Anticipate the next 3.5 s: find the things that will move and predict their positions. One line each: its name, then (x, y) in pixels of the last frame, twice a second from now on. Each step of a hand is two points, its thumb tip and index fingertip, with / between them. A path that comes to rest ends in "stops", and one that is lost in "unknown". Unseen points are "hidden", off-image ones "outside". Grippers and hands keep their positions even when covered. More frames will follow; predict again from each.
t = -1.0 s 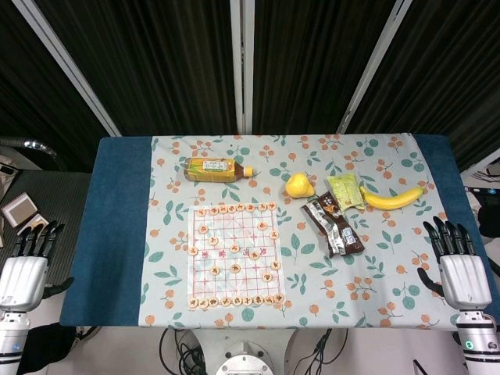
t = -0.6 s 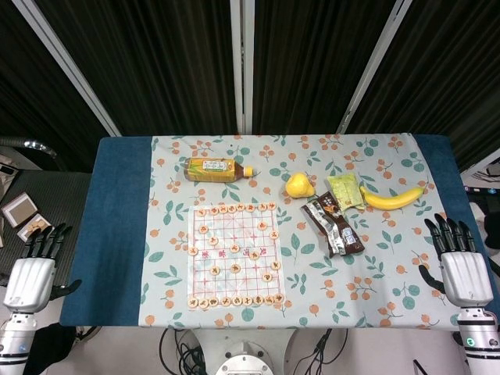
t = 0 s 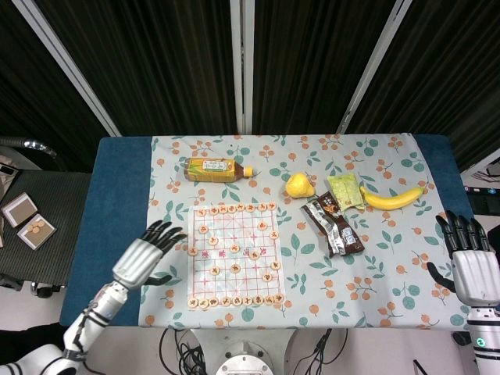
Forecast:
round wooden xiangqi piece: (215, 270) (215, 270) (215, 270) (215, 270) (215, 268) (214, 263) (213, 260) (214, 259)
left robot hand: (171, 277)/(187, 236) (207, 284)/(223, 254) (212, 280)/(220, 262) (213, 277)/(219, 263) (213, 273)/(218, 262) (212, 268)/(216, 258) (211, 264)/(217, 251) (212, 263)/(222, 246)
right robot hand: (429, 263)/(437, 216) (446, 262)/(459, 216) (447, 263)/(460, 217) (447, 264)/(460, 218) (448, 264)/(461, 218) (449, 264)/(462, 218) stops

